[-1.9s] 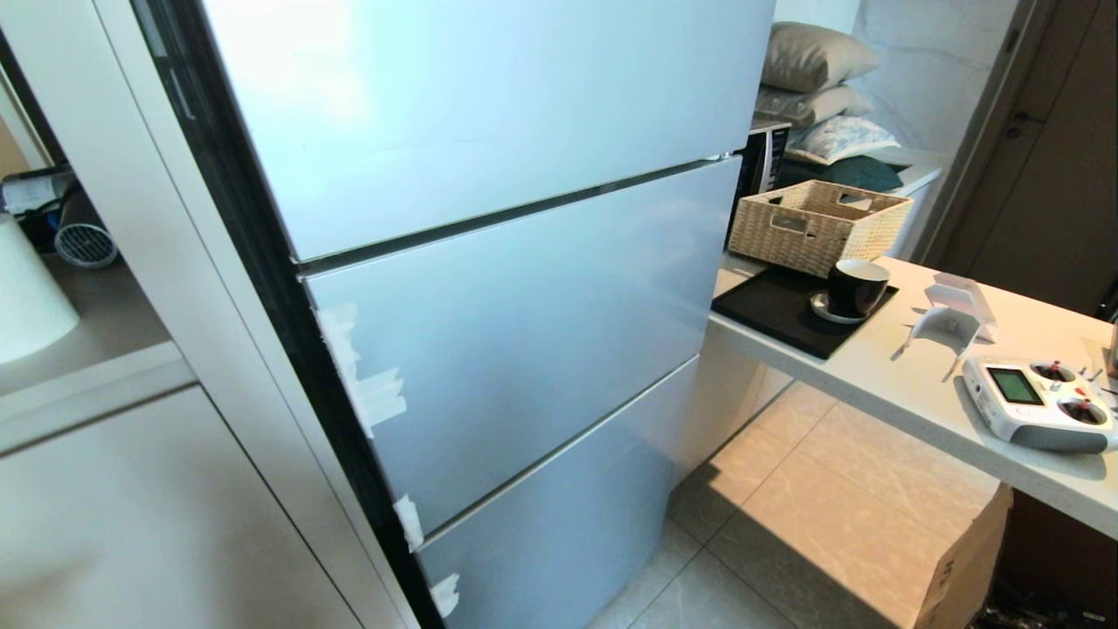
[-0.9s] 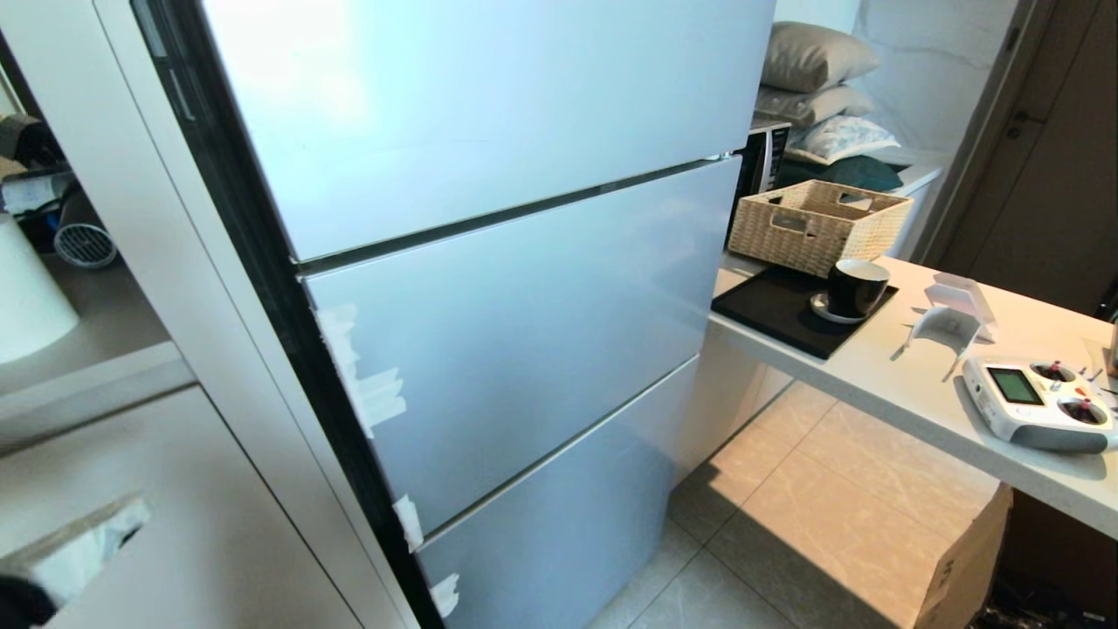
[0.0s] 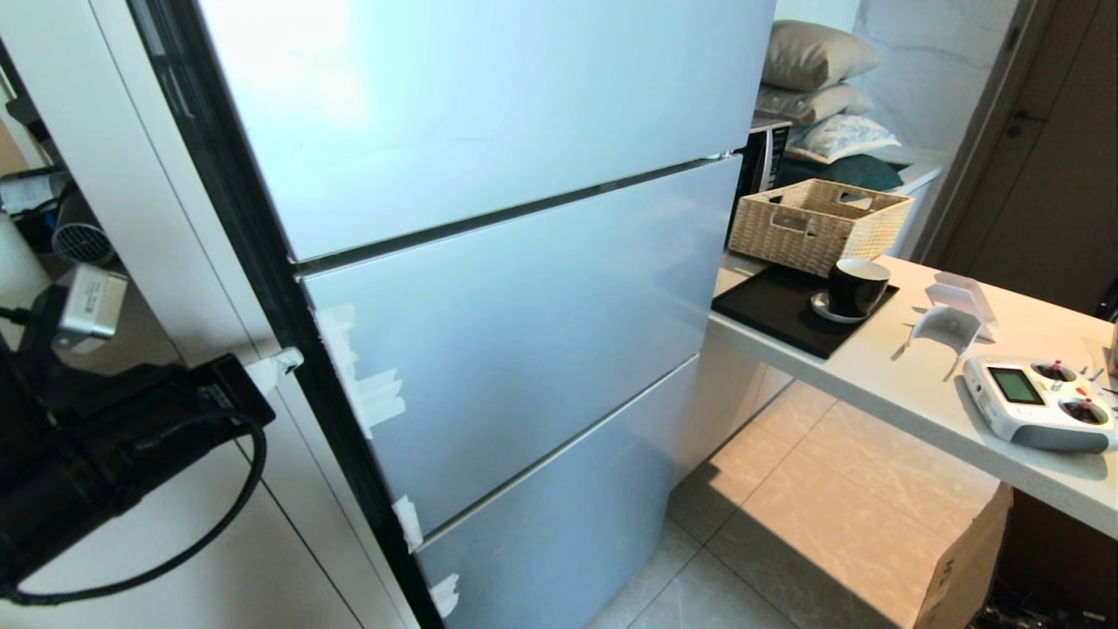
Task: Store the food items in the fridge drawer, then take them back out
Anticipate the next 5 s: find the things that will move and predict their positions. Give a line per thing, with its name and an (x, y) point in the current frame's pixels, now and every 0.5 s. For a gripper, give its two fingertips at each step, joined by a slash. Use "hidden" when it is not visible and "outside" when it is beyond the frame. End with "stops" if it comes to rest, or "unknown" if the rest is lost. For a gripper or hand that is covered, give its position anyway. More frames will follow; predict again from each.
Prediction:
silver fridge door with tape patches: (545, 332) (545, 332) (545, 332) (546, 333) (561, 348) (606, 378) (734, 411) (831, 400) (884, 376) (888, 354) (892, 339)
left gripper: (299, 358)/(292, 351) (311, 342)/(304, 336) (330, 359)/(324, 352) (342, 372)/(337, 365) (371, 393)/(366, 386) (447, 445)/(440, 436) (395, 542)/(385, 529) outside outside outside outside

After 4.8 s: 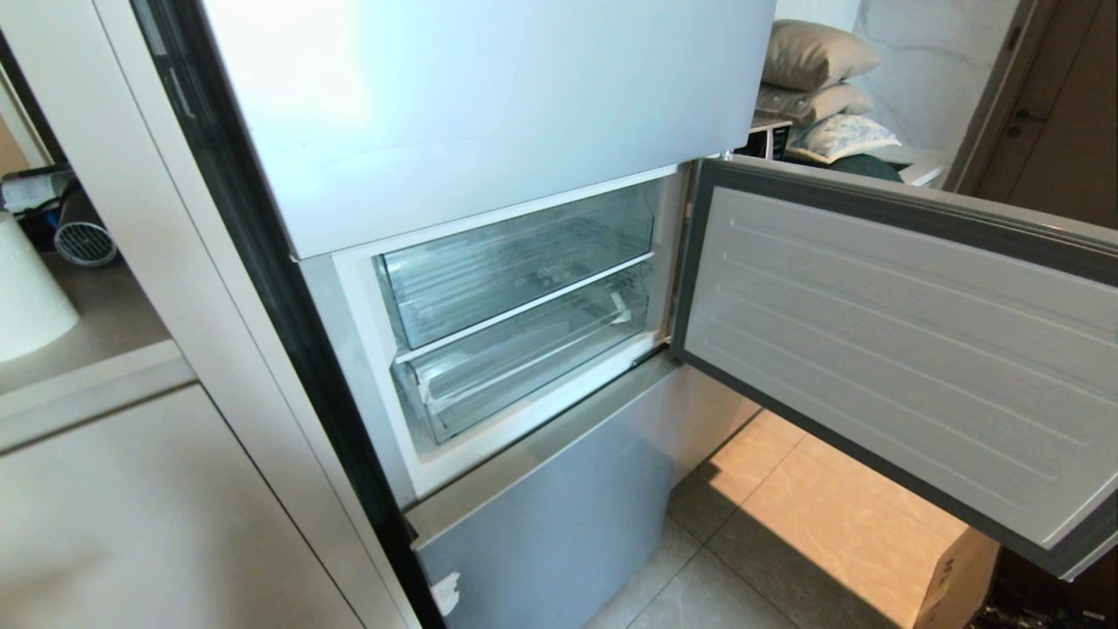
silver fridge door with tape patches: (891, 341) (893, 337) (894, 334) (894, 334) (970, 349) (1074, 372) hidden hidden hidden hidden hidden
clear plastic fridge drawer: (521, 344) (521, 344) (521, 344) (521, 344) (610, 339) (768, 355) (916, 393) (953, 404) stops
right gripper: outside outside outside outside outside outside outside outside (957, 508)/(1017, 501) (884, 476)/(948, 469) (812, 442)/(883, 437)

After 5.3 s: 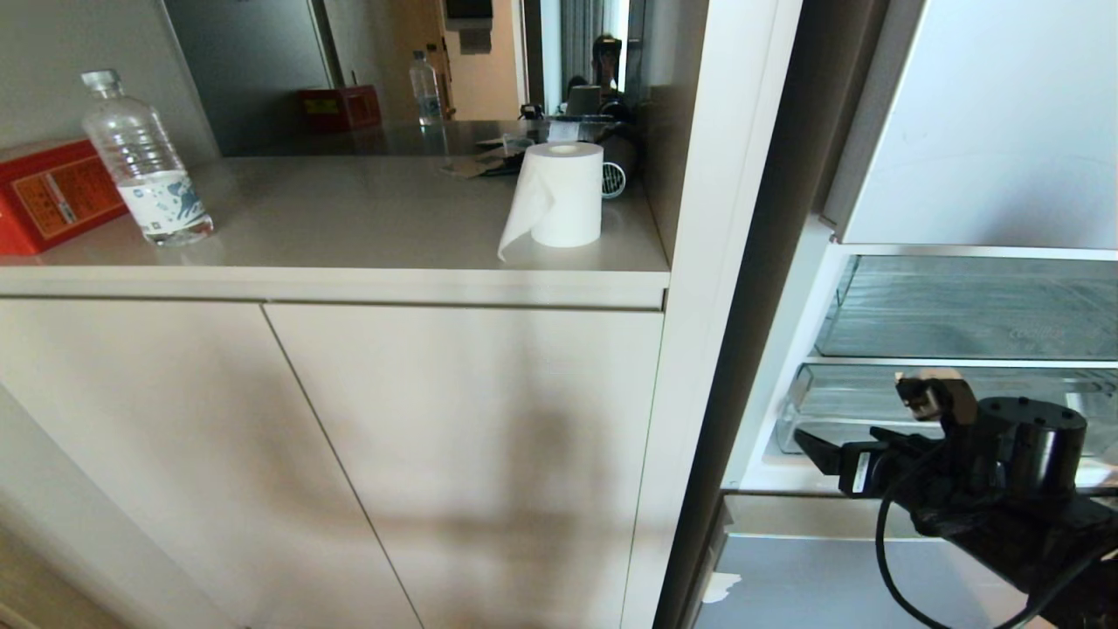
clear plastic fridge drawer: (954, 404) (954, 404) (954, 404) (954, 404) (956, 405) (967, 417) (989, 439) (987, 437) (987, 437) (987, 437) (1003, 460)
right gripper: (795, 433)/(872, 430) (785, 412)/(865, 410) (781, 404)/(858, 407) (782, 400)/(822, 397) (793, 400)/(804, 398) (808, 421)/(819, 419) (851, 465)/(875, 460) (916, 447)/(987, 441) (906, 428)/(940, 428) (859, 419)/(871, 419) (877, 444)/(884, 439)

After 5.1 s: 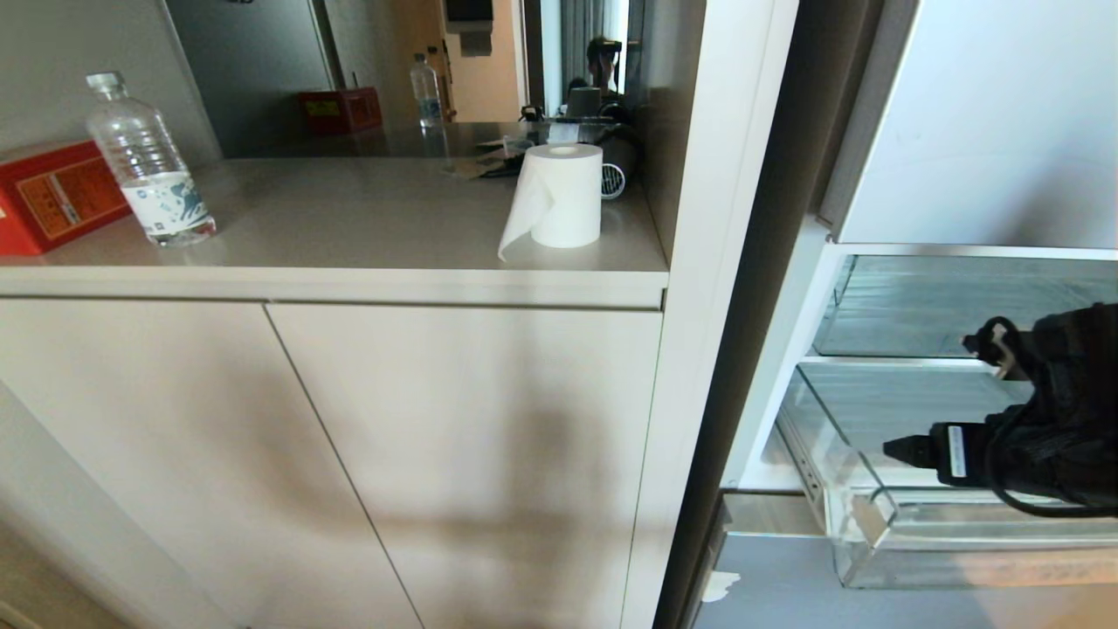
clear plastic fridge drawer: (1006, 465) (1024, 491) (1024, 491) (1032, 505) (1034, 510) (1034, 510) (1034, 510) (1034, 510) (995, 495) (884, 461) (716, 420)
right gripper: (884, 449)/(891, 444) (931, 474)/(938, 469) (949, 515)/(956, 510) (981, 551)/(988, 546) (1041, 554)/(1047, 548) (1090, 545)/(1095, 538) outside outside outside outside outside

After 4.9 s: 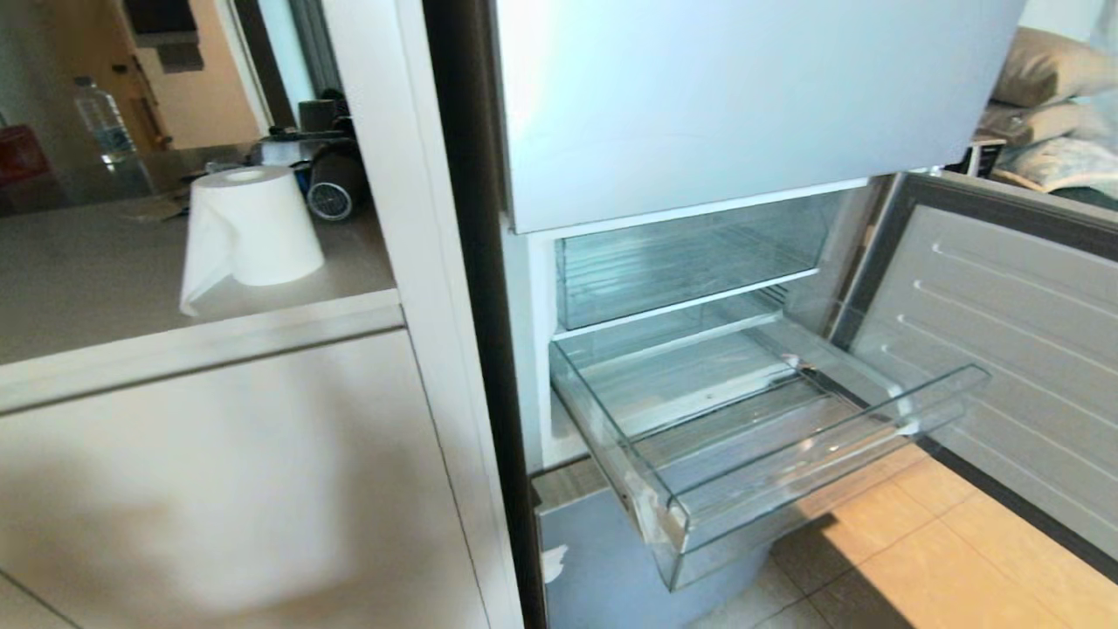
silver fridge door with tape patches: (1017, 358) (905, 329) (840, 311) stops
clear plastic fridge drawer: (734, 421) (602, 415) (523, 411) stops

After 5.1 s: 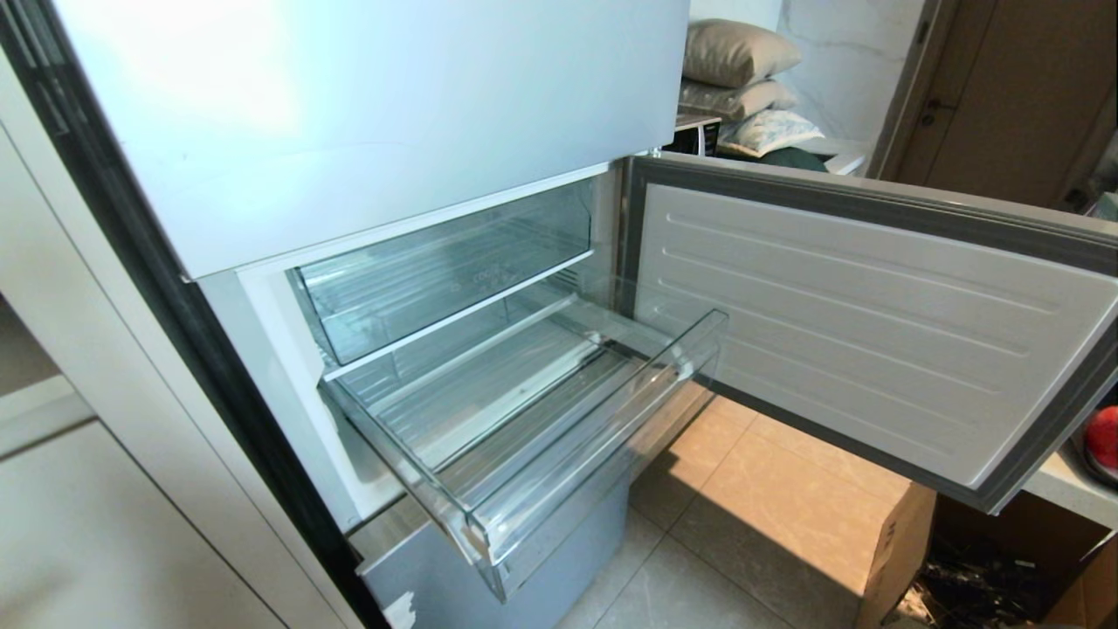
silver fridge door with tape patches: (844, 313) (844, 313) (844, 313) (844, 313) (844, 313) (844, 313) (844, 313) (847, 314) (926, 333) (1041, 362) (1078, 370)
clear plastic fridge drawer: (526, 412) (526, 412) (526, 412) (526, 412) (526, 412) (526, 412) (526, 412) (529, 412) (629, 420) (776, 433) (832, 442)
orange-red round food item: hidden hidden hidden hidden hidden (1105, 523) (1071, 619) (1072, 627) (1092, 627) stops

